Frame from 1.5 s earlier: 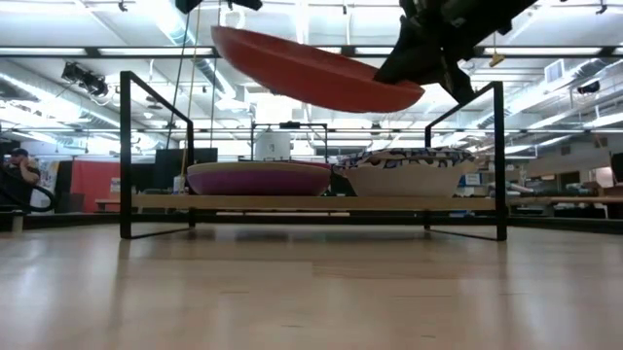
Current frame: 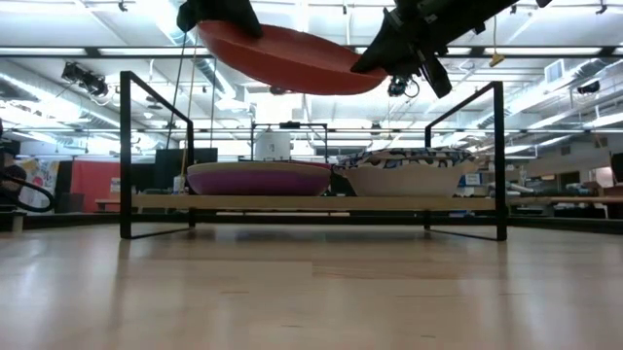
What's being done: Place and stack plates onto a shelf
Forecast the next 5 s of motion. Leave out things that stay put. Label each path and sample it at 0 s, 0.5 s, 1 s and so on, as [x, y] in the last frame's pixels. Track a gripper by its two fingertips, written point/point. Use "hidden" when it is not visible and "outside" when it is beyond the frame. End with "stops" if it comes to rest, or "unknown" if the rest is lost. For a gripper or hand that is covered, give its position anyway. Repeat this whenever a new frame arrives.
red plate: [292, 57] [289, 54] [286, 51] [282, 48] [274, 50] [276, 81] [269, 104] [269, 127] [265, 140] [263, 155] [264, 163]
robot's left gripper: [257, 38]/[259, 35] [256, 40]/[257, 38] [256, 40]/[257, 38] [255, 40]/[256, 39] [250, 45]/[251, 44] [253, 70]/[254, 70] [245, 90]/[246, 89] [247, 119]/[248, 119] [245, 124]/[246, 124] stops
robot's right gripper: [354, 73]/[355, 75] [352, 70]/[355, 74] [347, 61]/[354, 73] [343, 56]/[353, 74] [356, 18]/[361, 35] outside outside stops

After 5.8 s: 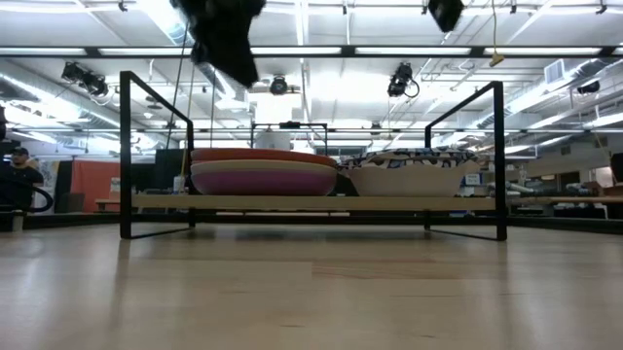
robot's left gripper: [248, 89]/[254, 83] [224, 7]/outside outside stops

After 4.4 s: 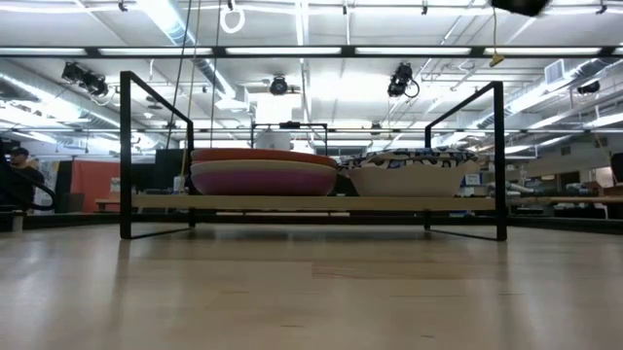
white bowl with blue patterned rim: hidden hidden [387, 56] [392, 117] [402, 139] [405, 149] [412, 158] stops
robot's right gripper: outside outside [386, 51]/[386, 51] [395, 106]/[396, 106] [404, 130]/[404, 130] [403, 127]/[403, 129] [403, 129]/[404, 133] [389, 124]/[390, 129] [347, 78]/[348, 86] outside/[359, 7] outside

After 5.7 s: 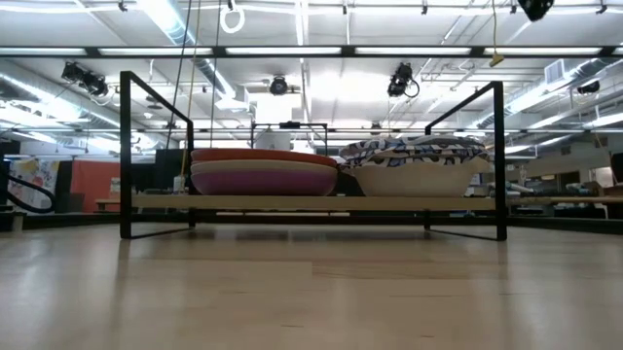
robot's left gripper: outside outside outside outside outside outside outside outside outside [144, 25]/[136, 17] [159, 53]/[153, 47]
robot's right gripper: outside outside/[514, 11] [531, 6]/[521, 23] [518, 27]/[508, 43] [501, 54]/[491, 67] [491, 67]/[483, 79] [489, 72]/[481, 84] stops

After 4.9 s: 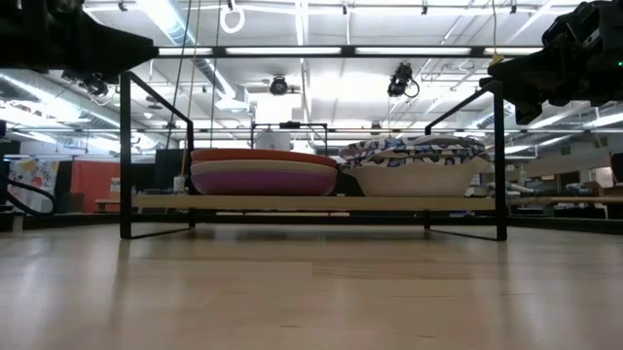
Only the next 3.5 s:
robot's left gripper: [158, 50]/[152, 43] [164, 77]/[158, 71] [166, 87]/[160, 81] stops

